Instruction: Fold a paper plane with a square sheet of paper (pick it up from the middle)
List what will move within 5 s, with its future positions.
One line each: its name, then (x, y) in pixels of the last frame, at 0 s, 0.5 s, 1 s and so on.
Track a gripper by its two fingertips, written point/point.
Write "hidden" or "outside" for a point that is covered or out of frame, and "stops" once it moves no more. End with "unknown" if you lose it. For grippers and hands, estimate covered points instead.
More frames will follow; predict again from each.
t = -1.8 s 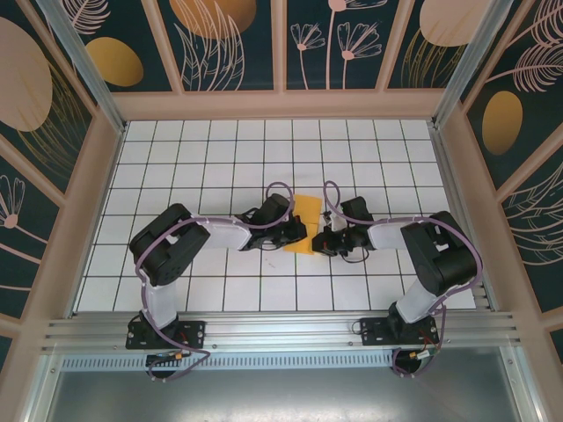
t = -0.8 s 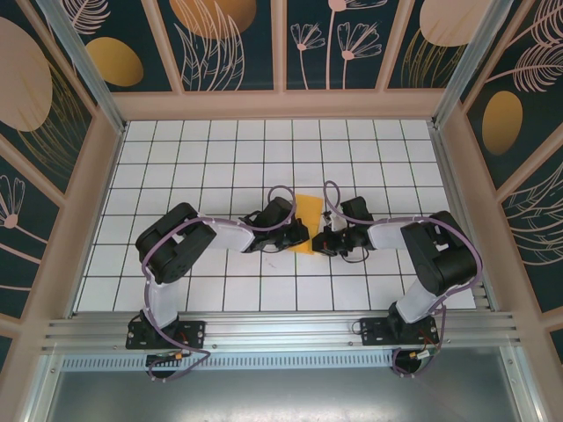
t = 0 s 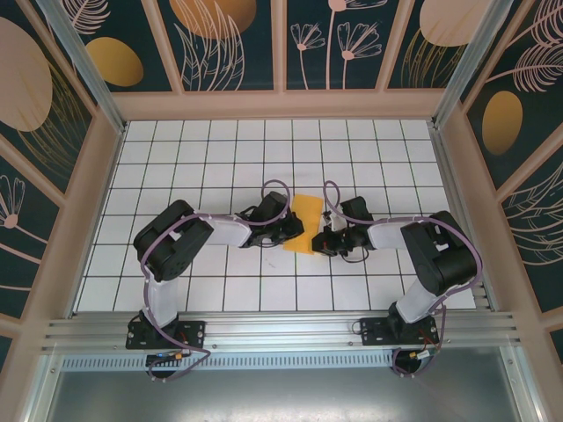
robot's left gripper: (300, 229)/(301, 229) (295, 225)/(297, 224) (287, 217)/(290, 216) (280, 212)/(283, 211) (290, 208)/(292, 207) (300, 224)/(302, 224) (299, 230)/(300, 229) stops
robot's right gripper: (310, 249)/(311, 249) (310, 249)/(311, 249) (310, 249)/(311, 249) (310, 249)/(311, 249) (312, 227)/(320, 230) (316, 228)/(326, 231) (316, 212)/(326, 216) (313, 207)/(323, 211) (311, 211)/(320, 215) (309, 222)/(316, 226) (312, 227)/(313, 228)

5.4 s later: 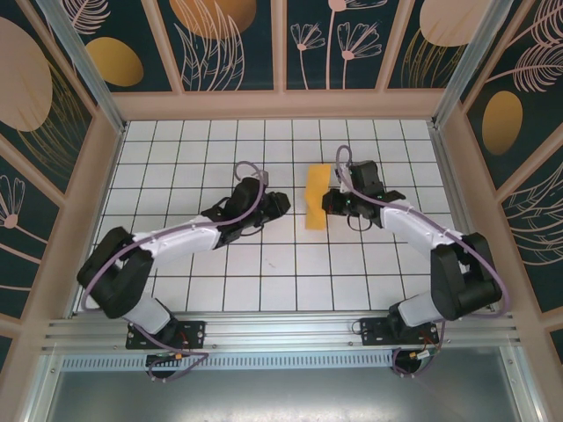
orange folded paper sheet: (318, 196) (304, 220) (299, 229) (300, 229) (300, 229) (300, 230) (301, 230) (301, 233) (300, 236) (298, 232) (296, 229)
robot's left gripper: (282, 204)/(287, 202) (230, 204)/(235, 200) (206, 204)/(211, 199) (269, 216)/(275, 213) (288, 229)/(292, 228) (289, 228)/(294, 227) (293, 228)/(298, 227) (294, 228)/(299, 228) (291, 222)/(301, 223) (301, 248)/(315, 257) (305, 246)/(312, 251)
robot's right gripper: (323, 204)/(323, 204) (325, 214)/(326, 213) (283, 242)/(294, 236) (326, 217)/(338, 220) (323, 234)/(333, 237) (320, 237)/(329, 240) (315, 230)/(324, 233) (313, 228)/(316, 229) (313, 237)/(313, 237) (309, 232)/(309, 233) (309, 232)/(309, 232)

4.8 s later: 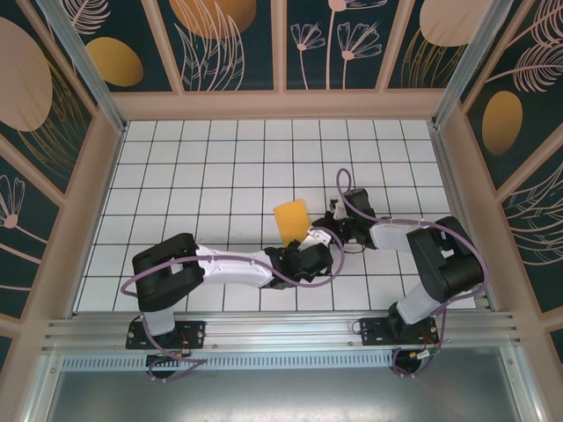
robot's left gripper: (302, 247)/(315, 257) (308, 248)/(309, 248) (303, 245)/(303, 245) (305, 247)/(305, 247) (303, 246)/(304, 246) (296, 241)/(297, 241) (294, 243)/(294, 243) stops
robot's right gripper: (308, 232)/(309, 233) (309, 231)/(310, 233) (315, 221)/(321, 226) (309, 207)/(312, 208) (300, 217)/(301, 217) stops

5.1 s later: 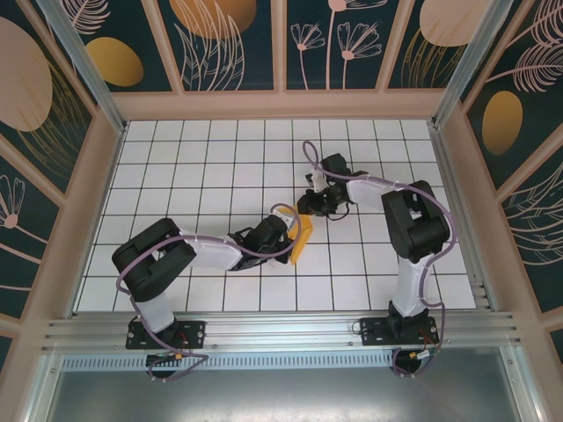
robot's right gripper: (298, 212)/(303, 212) (307, 229)/(308, 229) (300, 234)/(300, 235) (301, 240)/(302, 241) (306, 230)/(307, 231) (308, 235)/(309, 236) (308, 228)/(309, 228) (311, 229)/(311, 229) (311, 227)/(312, 227) (309, 228)/(310, 229) (303, 242)/(304, 242)

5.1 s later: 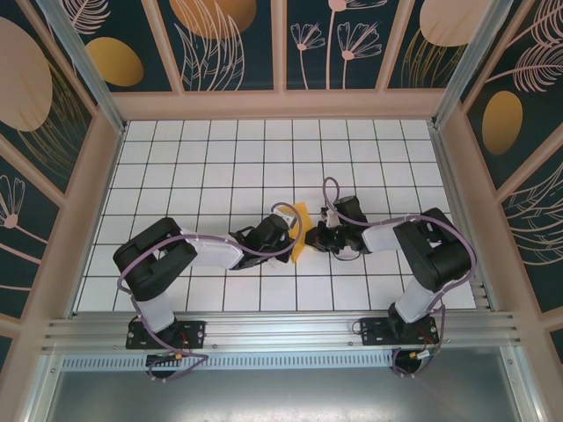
robot's right gripper: (303, 242)/(304, 242) (301, 247)/(302, 247) (299, 249)/(300, 249) (297, 253)/(298, 253) (295, 254)/(295, 254) (294, 257)/(294, 257) (291, 260)/(291, 260) (290, 259)/(290, 259) (288, 261)/(289, 261) (301, 243)/(302, 243) (299, 245)/(300, 245)

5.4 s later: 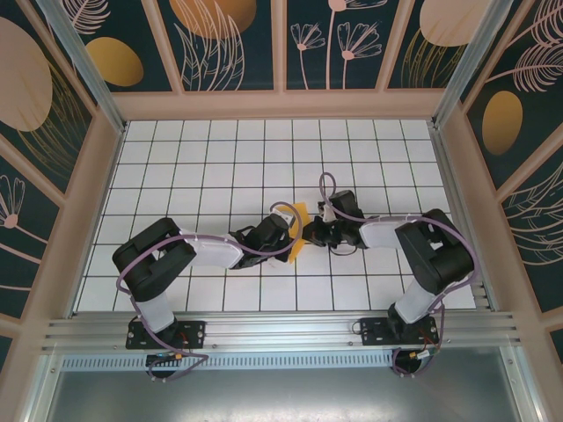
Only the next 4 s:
robot's left gripper: (287, 242)/(288, 242) (287, 242)/(288, 242) (287, 242)/(288, 242) (287, 242)/(288, 242) (271, 226)/(279, 227) (294, 229)/(294, 229) (291, 239)/(292, 239) (291, 239)/(292, 239) (287, 225)/(288, 225)
robot's right gripper: (301, 236)/(302, 237) (303, 233)/(304, 233) (306, 232)/(306, 232) (309, 229)/(310, 229) (309, 228)/(310, 229) (309, 228)/(310, 228) (308, 220)/(309, 221) (308, 224)/(310, 225) (309, 209)/(315, 212)

